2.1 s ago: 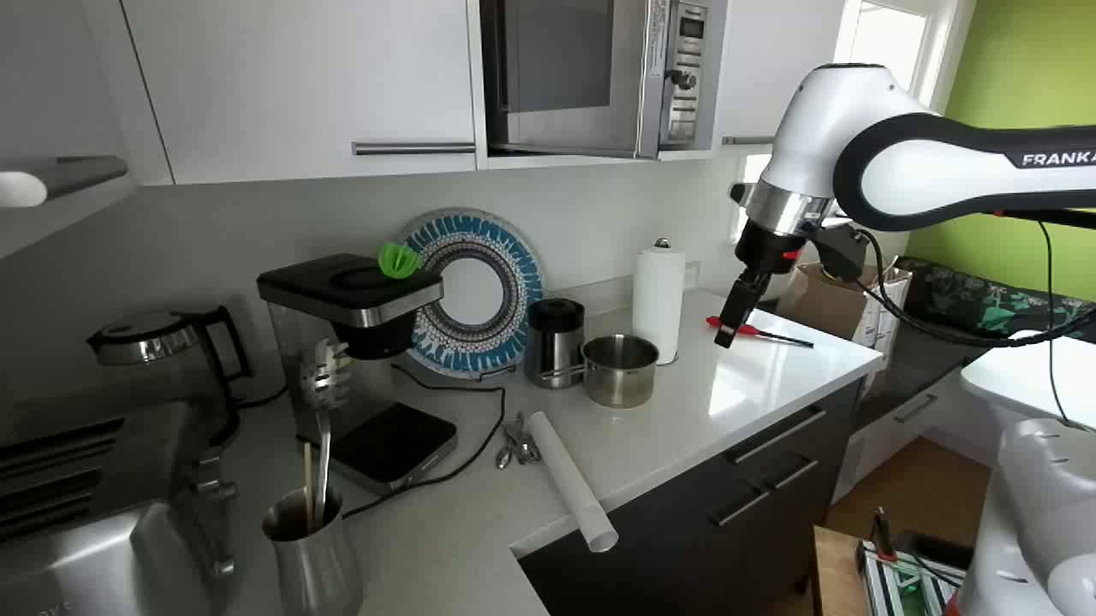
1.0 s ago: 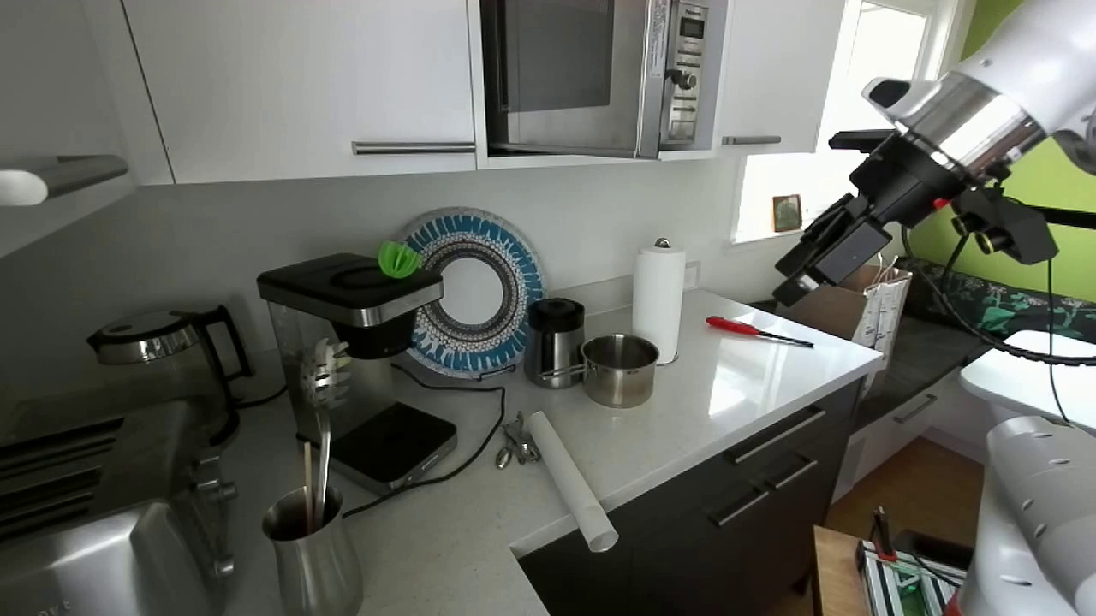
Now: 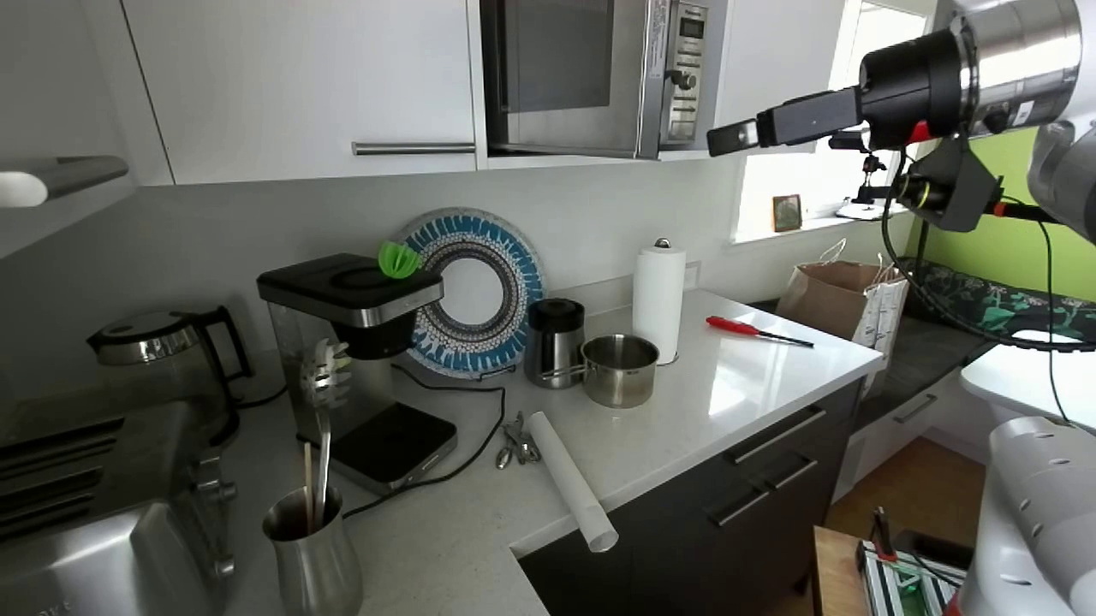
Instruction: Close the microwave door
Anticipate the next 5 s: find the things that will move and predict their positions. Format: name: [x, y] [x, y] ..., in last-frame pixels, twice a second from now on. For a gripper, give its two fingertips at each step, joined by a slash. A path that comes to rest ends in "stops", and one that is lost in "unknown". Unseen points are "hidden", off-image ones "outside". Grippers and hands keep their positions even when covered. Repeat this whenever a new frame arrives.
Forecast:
stainless steel microwave door: [579, 74] [579, 74] [579, 74] [579, 74] [579, 74] [579, 74] [579, 74] [580, 74] [603, 74] [611, 74] [619, 73]
gripper: [720, 142]/[709, 144] [719, 103]/[695, 94] [714, 101]/[687, 92] [703, 103]/[675, 94] [687, 138]/[668, 131] [689, 151]/[683, 143] [673, 125]/[666, 117] [645, 115]/[623, 102] [668, 101]/[635, 84] [707, 117]/[673, 99] [767, 115]/[729, 95]

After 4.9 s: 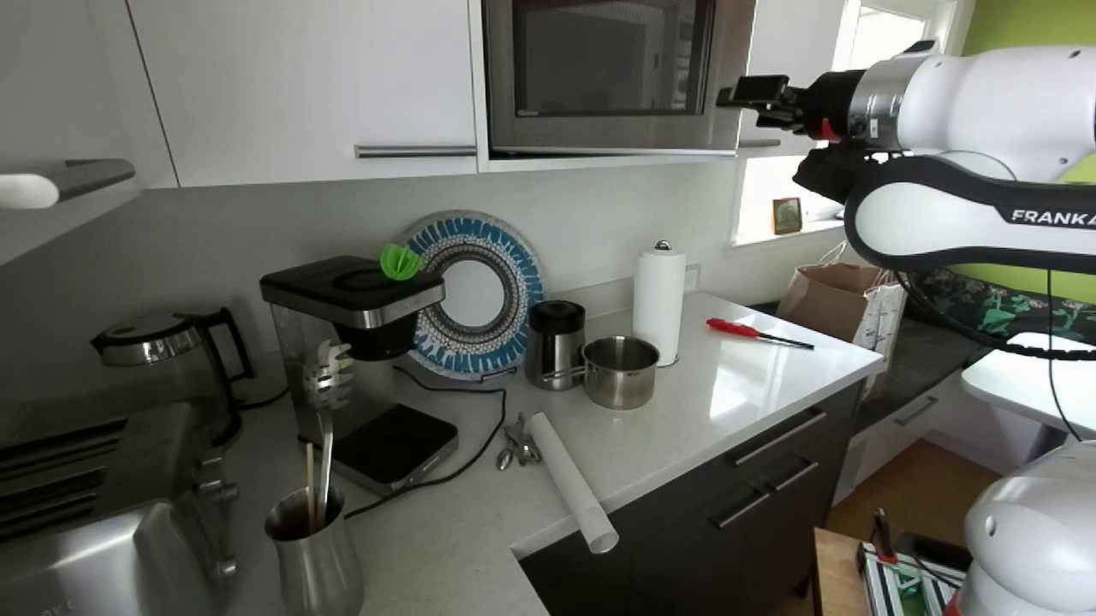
stainless steel microwave door: [618, 74] [619, 72] [616, 72] [616, 72] [616, 72] [616, 72] [615, 72] [610, 72] [603, 72] [597, 72] [592, 72]
gripper: [757, 115]/[720, 95] [810, 128]/[767, 108] [790, 141]/[749, 121] [746, 131]/[720, 116] [731, 101]/[727, 99] [737, 101]/[737, 101] [724, 110]/[724, 110] [702, 129]/[701, 129] [693, 128]/[693, 128] [678, 127]/[678, 127] [681, 127]/[681, 127]

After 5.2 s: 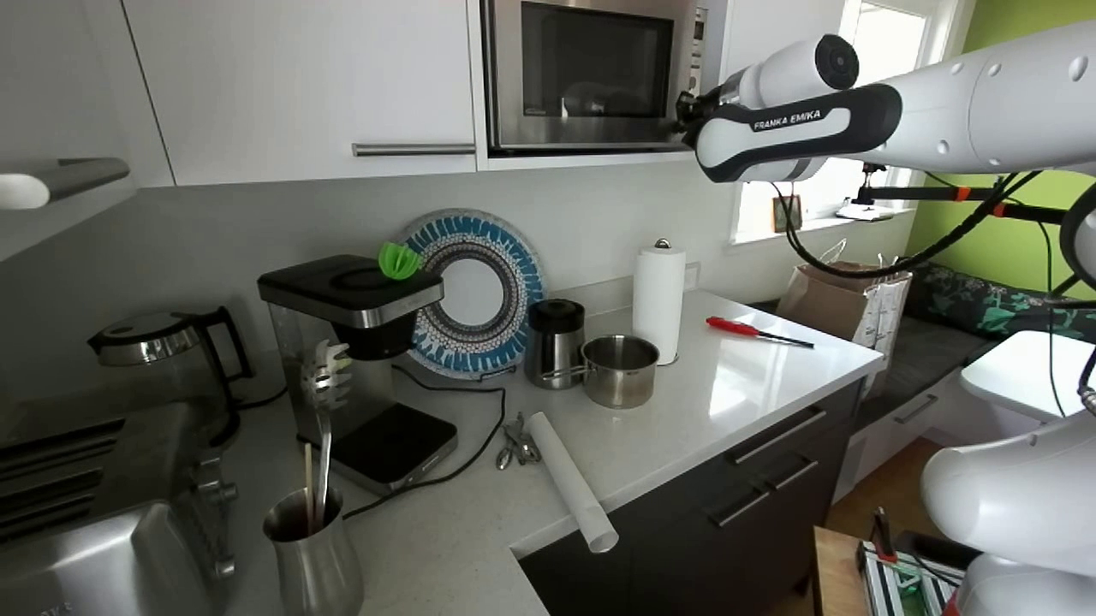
gripper: [679, 126]/[679, 126] [677, 129]/[676, 128] [675, 136]/[674, 136] [686, 115]/[686, 115] [688, 137]/[688, 137] [677, 141]/[677, 141] [670, 131]/[669, 130] [661, 130]/[660, 130] [655, 131]/[655, 130] [649, 142]/[649, 142] [685, 172]/[685, 172]

